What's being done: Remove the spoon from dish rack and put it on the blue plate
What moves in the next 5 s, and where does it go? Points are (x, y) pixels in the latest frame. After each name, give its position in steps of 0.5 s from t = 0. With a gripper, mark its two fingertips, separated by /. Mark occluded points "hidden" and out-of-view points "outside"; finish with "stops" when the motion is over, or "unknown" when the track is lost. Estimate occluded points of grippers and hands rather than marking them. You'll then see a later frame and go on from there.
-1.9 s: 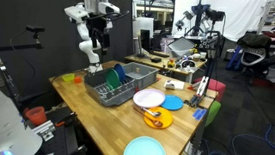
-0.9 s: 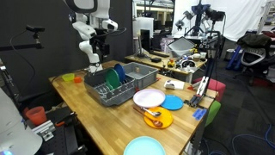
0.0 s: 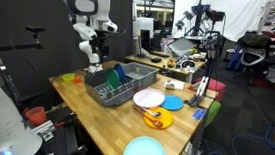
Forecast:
gripper: (104, 60)/(95, 54) (96, 67)/(87, 60) (95, 71)/(87, 63) (96, 71)/(87, 63) (95, 72)/(87, 64) (97, 77)/(89, 69) (95, 80)/(88, 72) (94, 80)/(87, 73) (91, 78)/(89, 75) (90, 76)/(89, 76) (89, 74)/(88, 73)

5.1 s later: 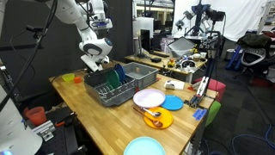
metal spoon: (102, 81) (99, 71) (98, 65) (107, 66) (116, 68) (120, 67) (121, 67) (125, 71) (128, 81) (119, 98) (116, 104)
gripper: (89, 73)/(88, 72) (89, 65)/(88, 64) (93, 60)/(92, 60) (101, 58)/(100, 58) (113, 65)/(112, 65) (115, 64)/(114, 64) (115, 64)/(114, 64) (118, 65)/(117, 65) (122, 75)/(122, 75) (114, 92)/(115, 92) (111, 95)/(112, 95)

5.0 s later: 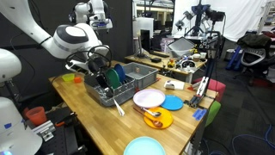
metal spoon: (116, 104) (116, 104) (116, 117) (120, 126) (123, 136) (125, 137) (126, 136) (126, 141) (128, 146) (135, 151) (137, 153)
gripper: (111, 95)/(112, 95) (112, 95)/(112, 95) (112, 105)/(112, 105) (119, 114)/(119, 113) (121, 122)/(122, 122) (126, 123)/(127, 123) (126, 123)/(127, 123) (125, 128)/(126, 128) (128, 136)/(129, 136) (135, 142)/(135, 142) (139, 148)/(139, 148)

